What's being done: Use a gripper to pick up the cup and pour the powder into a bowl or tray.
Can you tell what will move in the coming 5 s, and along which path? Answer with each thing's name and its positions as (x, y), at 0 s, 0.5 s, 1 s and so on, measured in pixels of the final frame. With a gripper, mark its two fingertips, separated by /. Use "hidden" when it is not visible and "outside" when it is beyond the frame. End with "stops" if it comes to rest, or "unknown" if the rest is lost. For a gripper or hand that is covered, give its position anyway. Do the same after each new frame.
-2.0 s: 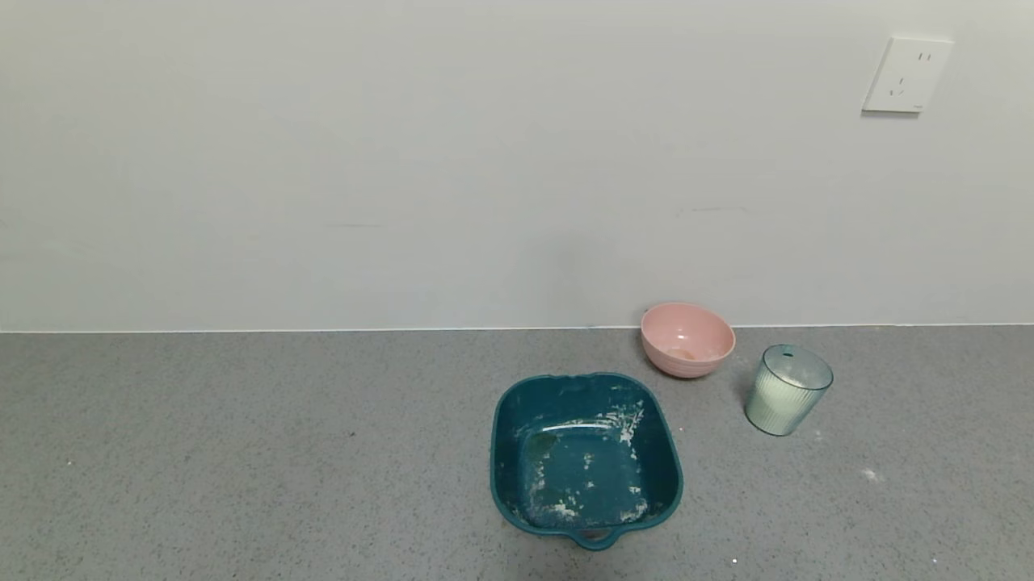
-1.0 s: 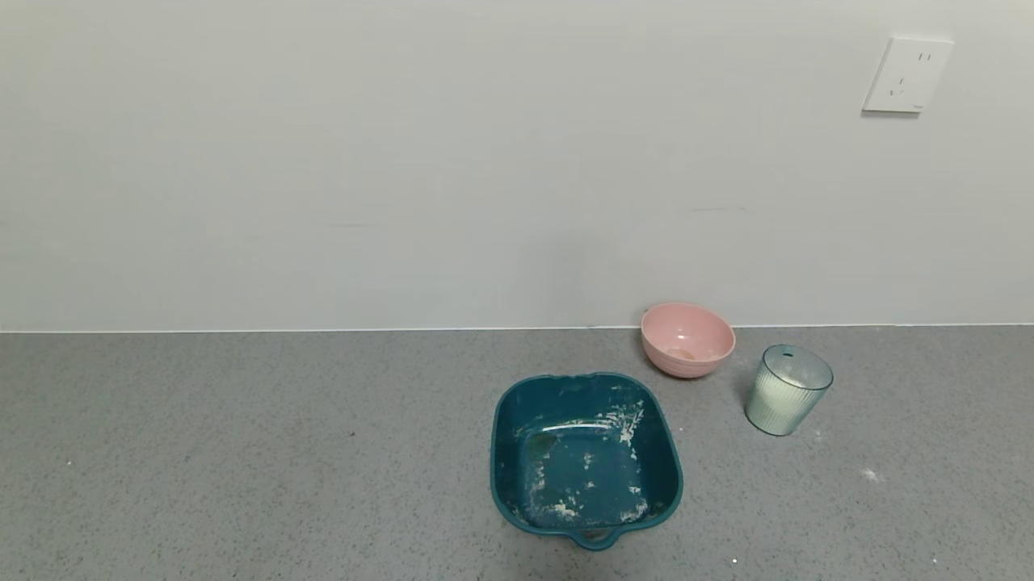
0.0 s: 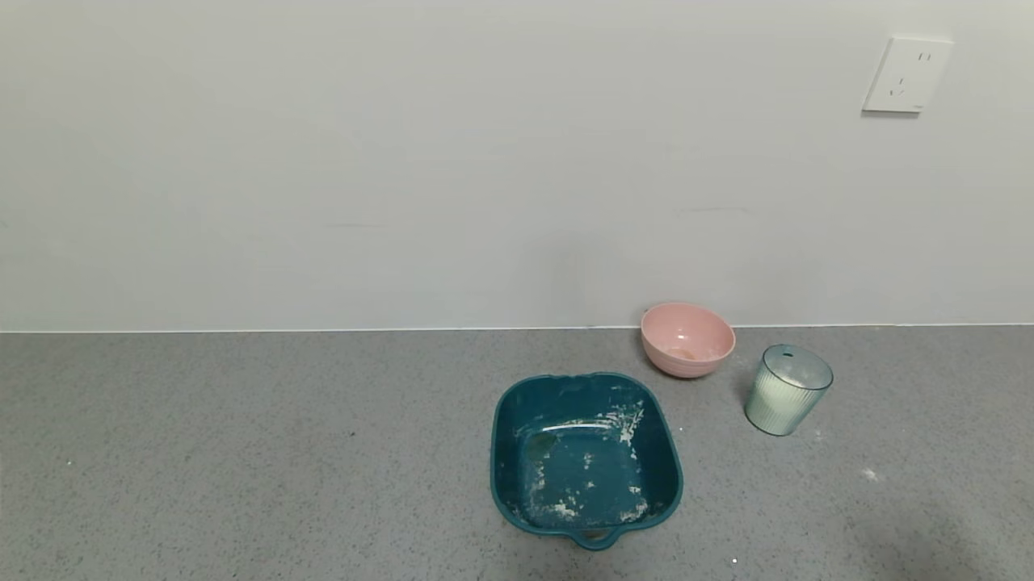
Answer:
robot's right gripper: outside (939, 380)/outside (848, 417)/(931, 414) (787, 435)/(858, 428) (762, 426)/(829, 422) (756, 409)/(821, 407) (752, 396)/(816, 394) (746, 400)/(809, 398) (746, 389)/(809, 388) stops

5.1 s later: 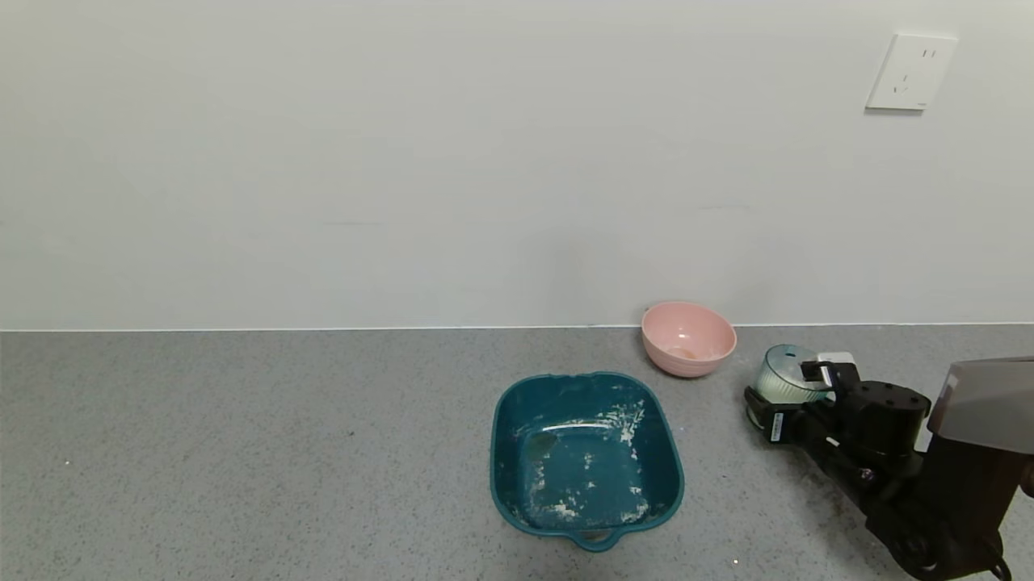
clear ribbed cup of powder: (788, 391) (797, 377) (816, 352) (820, 332) (806, 328) (788, 321) (777, 321) (765, 317) (755, 313) (749, 308) (742, 304)
robot's right gripper: (754, 392)/(803, 391) (762, 383)/(813, 382) (785, 361)/(839, 354) (796, 347)/(850, 328) (787, 348)/(836, 322) (776, 342)/(820, 311) (772, 346)/(811, 311) (767, 339)/(799, 301) (762, 336)/(784, 295) (768, 327)/(784, 284) (766, 321)/(775, 277)

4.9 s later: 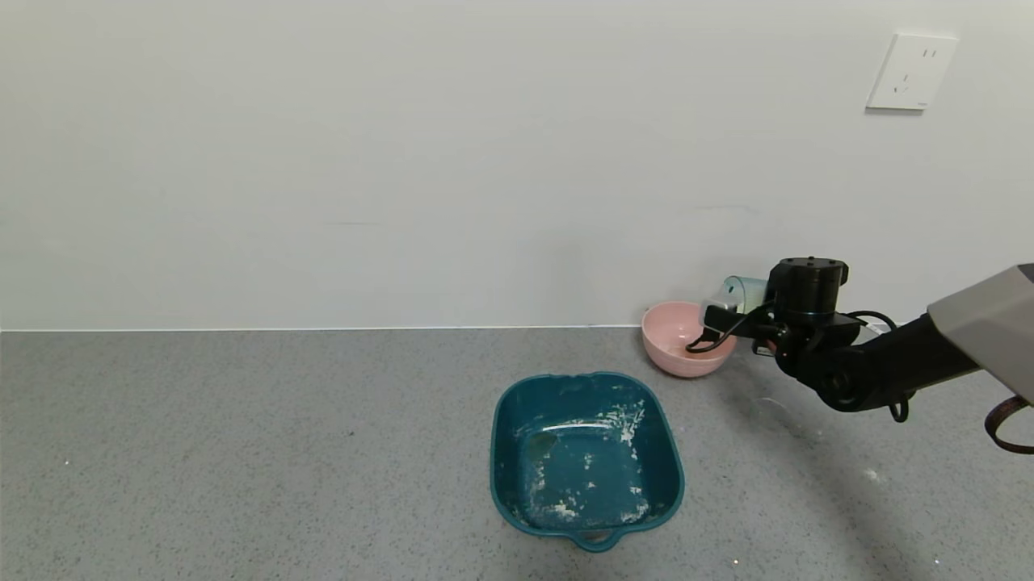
clear ribbed cup of powder: (745, 305) (736, 302) (724, 298) (719, 297) (715, 299) (715, 303) (713, 304) (715, 303) (718, 306) (729, 308) (742, 310)
robot's right gripper: (766, 322)/(776, 278) (762, 316)/(766, 272) (751, 309)/(749, 265) (748, 306)/(741, 263) (751, 305)/(740, 263) (752, 310)/(739, 268) (752, 311)/(739, 269) (757, 308)/(742, 266) (759, 309)/(745, 267) (766, 326)/(766, 281) (757, 343)/(771, 299)

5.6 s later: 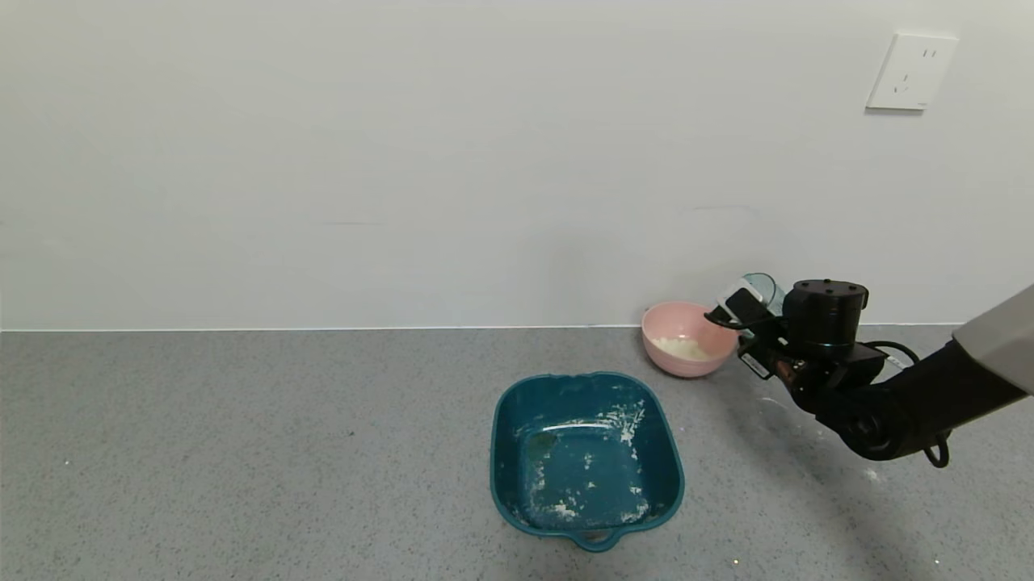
clear ribbed cup of powder: (758, 313) (768, 336) (779, 359) (781, 380) (776, 401) (771, 421) stops
robot's right gripper: (751, 333)/(792, 301) (757, 356)/(811, 340) (753, 373)/(812, 369) (748, 386)/(807, 388) (740, 413)/(798, 417) (735, 426)/(792, 429) (729, 424)/(788, 427) (727, 432)/(795, 433) (746, 456)/(821, 448) (777, 450)/(860, 434) (782, 444)/(866, 424)

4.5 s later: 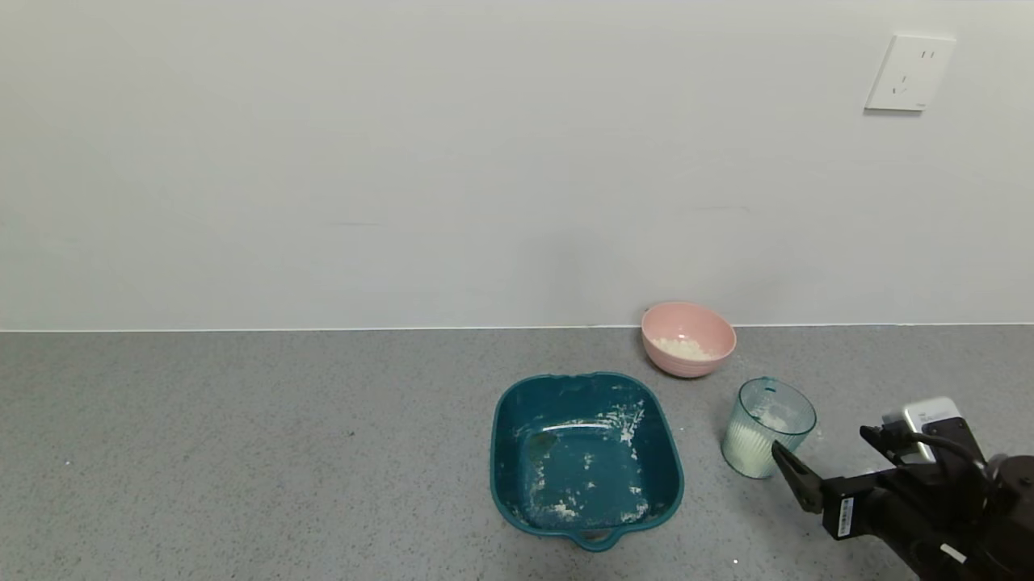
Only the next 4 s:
robot's right gripper: (779, 448)/(862, 431) (784, 445)/(867, 425) (857, 442)/(953, 422) outside outside outside outside outside outside

